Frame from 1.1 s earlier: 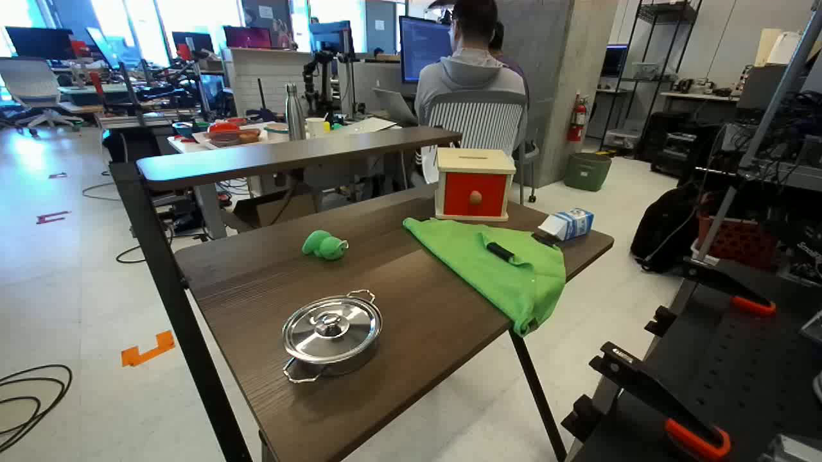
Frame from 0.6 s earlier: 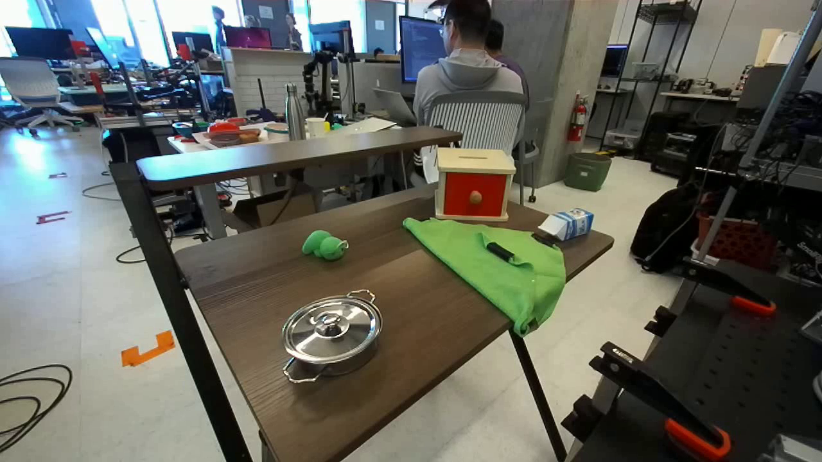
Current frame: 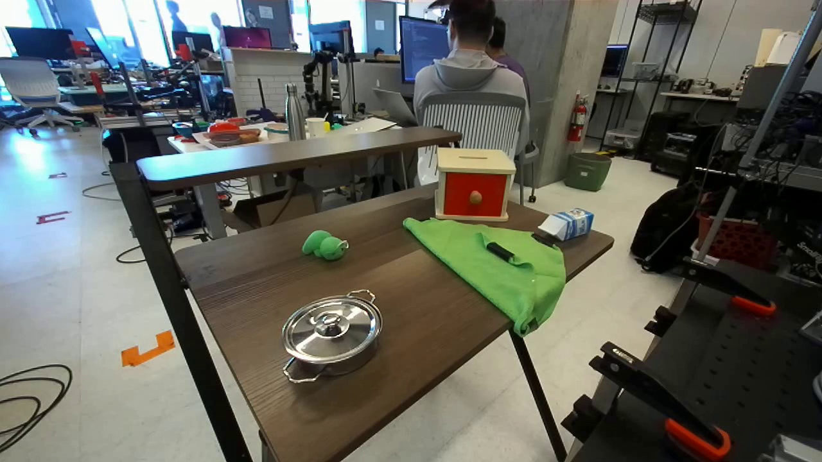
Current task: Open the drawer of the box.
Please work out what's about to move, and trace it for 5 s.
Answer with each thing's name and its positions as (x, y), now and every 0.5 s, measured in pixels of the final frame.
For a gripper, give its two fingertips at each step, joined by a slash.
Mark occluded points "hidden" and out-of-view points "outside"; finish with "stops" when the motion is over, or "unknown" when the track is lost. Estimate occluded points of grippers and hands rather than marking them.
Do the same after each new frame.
gripper: outside (665, 37)/(571, 31) (632, 104)/(550, 106) (605, 154)/(532, 159) (571, 184)/(505, 188) (549, 195)/(489, 197) (527, 194)/(472, 193) (514, 193)/(463, 191) (511, 194)/(462, 192) stops

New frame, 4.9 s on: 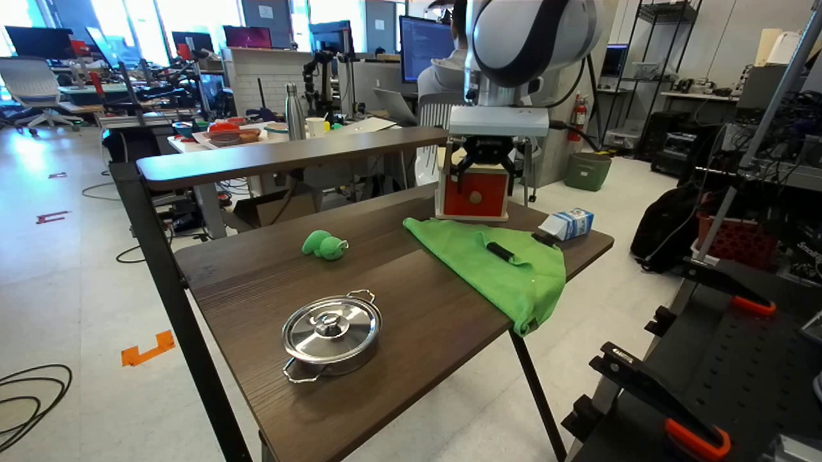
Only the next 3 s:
gripper: (508, 194)/(462, 193) (503, 199)/(460, 198) (487, 203)/(469, 203) (483, 204)/(470, 203) (482, 205)/(469, 204) (484, 212)/(470, 211) (487, 222)/(473, 221)

